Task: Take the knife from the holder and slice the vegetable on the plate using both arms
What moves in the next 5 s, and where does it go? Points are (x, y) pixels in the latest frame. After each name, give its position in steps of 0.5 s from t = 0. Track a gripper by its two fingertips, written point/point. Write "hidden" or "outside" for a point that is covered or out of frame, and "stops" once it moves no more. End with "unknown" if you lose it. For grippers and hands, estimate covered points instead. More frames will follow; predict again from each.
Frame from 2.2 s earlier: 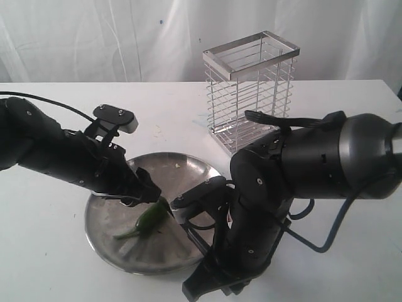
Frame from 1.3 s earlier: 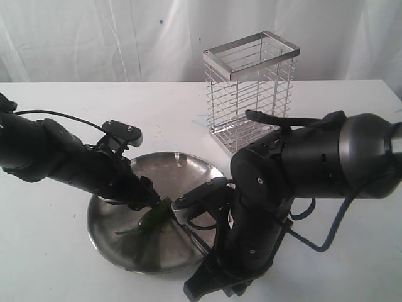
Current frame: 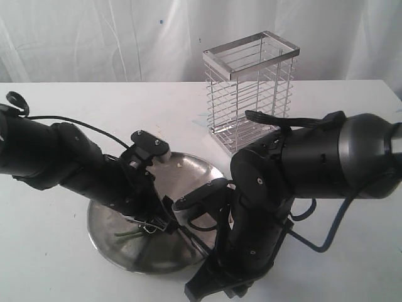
black knife: (189, 236) (192, 238) (199, 241) (187, 231) (185, 229) (186, 231) (184, 226) (179, 217) (174, 208) (169, 198) (165, 195)
green cucumber: (151, 218) (150, 220) (156, 226) (154, 228) (150, 227) (146, 224) (143, 223) (140, 223) stops
robot's left gripper: (154, 207)/(179, 227) (151, 195)/(175, 216) (146, 205)/(169, 228) (145, 205)/(169, 226) (143, 199)/(167, 219) (144, 210)/(156, 219) (143, 210)/(156, 218) (136, 192)/(160, 207) (130, 167)/(156, 183) (91, 165)/(120, 173) (97, 174)/(125, 181)
robot's right gripper: (225, 292)/(236, 283) (231, 299)/(242, 290) (240, 297)/(250, 288) (228, 284)/(238, 274) (232, 282)/(241, 272) (240, 286)/(249, 275) (255, 280)/(264, 269) (226, 262)/(237, 253) (196, 253)/(206, 246) (186, 245)/(197, 239) (181, 235)/(194, 229)

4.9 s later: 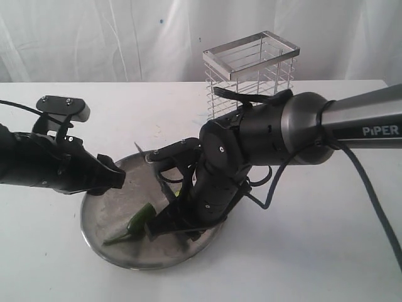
black knife: (166, 191) (164, 208) stops
robot's left gripper: (95, 171)/(124, 178) (96, 173)/(124, 181) (87, 145)/(116, 154) (87, 145)/(116, 155) (87, 145)/(116, 155) (87, 145)/(116, 155) (87, 145)/(116, 155) (85, 142)/(115, 151) (31, 111)/(64, 124) outside outside
robot's right gripper: (183, 236)/(195, 230) (171, 209)/(186, 202) (178, 120)/(178, 120) (286, 57)/(286, 57) outside outside (393, 246)/(393, 245) stops

